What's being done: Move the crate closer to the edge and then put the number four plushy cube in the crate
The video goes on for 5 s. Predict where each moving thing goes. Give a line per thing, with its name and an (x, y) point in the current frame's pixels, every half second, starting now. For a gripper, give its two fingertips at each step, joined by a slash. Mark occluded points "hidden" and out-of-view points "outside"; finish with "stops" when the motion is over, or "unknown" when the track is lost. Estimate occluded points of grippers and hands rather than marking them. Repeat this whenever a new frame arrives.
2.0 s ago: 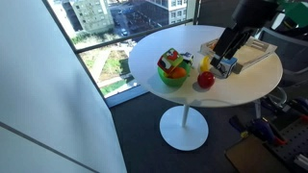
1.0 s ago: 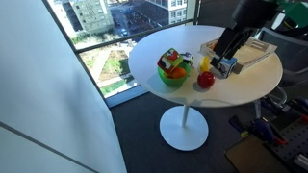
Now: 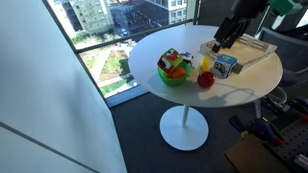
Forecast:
gripper: (227, 48)/(215, 52) (233, 46)/(221, 50) (244, 44)/(232, 47) (256, 41)/(246, 47) (262, 40)/(254, 48) (264, 38)/(257, 47) (263, 40)/(257, 48) (256, 45)/(250, 54) (254, 50)/(248, 59) (252, 54)/(247, 63) (249, 56)/(245, 64)

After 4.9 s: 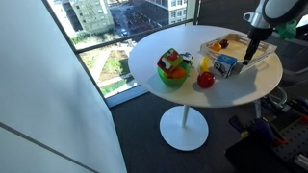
gripper: (249, 55)/(245, 64) (247, 57)/(243, 66) (246, 58)/(242, 66) (245, 58)/(242, 67) (245, 60)/(242, 69) (244, 62)/(242, 71) (245, 64)/(242, 73) (245, 65)/(243, 74) (247, 66)/(245, 76) (248, 68)/(247, 78) (248, 69)/(247, 80)

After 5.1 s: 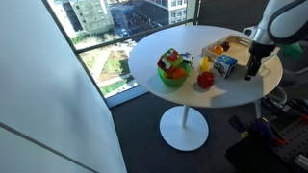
gripper: (248, 69)/(247, 80) (248, 66)/(245, 76) (247, 60)/(241, 69) (246, 55)/(239, 63) (244, 52)/(237, 60) (240, 52)/(233, 60) (238, 54)/(229, 62) (237, 55)/(227, 62) (236, 56)/(226, 64) stops

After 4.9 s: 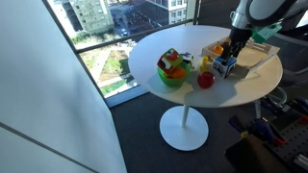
blue number four plush cube: (224, 66) (224, 66) (224, 66) (224, 66) (224, 66) (224, 66) (225, 66) (226, 65) (228, 56) (233, 50) (240, 48)
gripper: (234, 57)/(224, 65) (233, 55)/(223, 62) (233, 54)/(222, 61) (232, 55)/(222, 62) (232, 56)/(222, 63) (232, 58)/(222, 65) (230, 61)/(223, 66) (230, 62)/(227, 64) (232, 54)/(230, 55) (237, 46)/(235, 47) (245, 46)/(243, 47)

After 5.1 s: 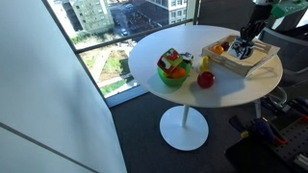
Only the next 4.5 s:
blue number four plush cube: (241, 49) (242, 52) (241, 53) (243, 57) stops
gripper: (246, 46)/(244, 47) (248, 49)/(246, 50) (247, 49)/(242, 51) (252, 44)/(239, 49) (255, 39)/(242, 45) (261, 34)/(247, 39) (272, 29)/(257, 35) (284, 27)/(269, 33) (290, 21)/(274, 27) (288, 13)/(272, 19)

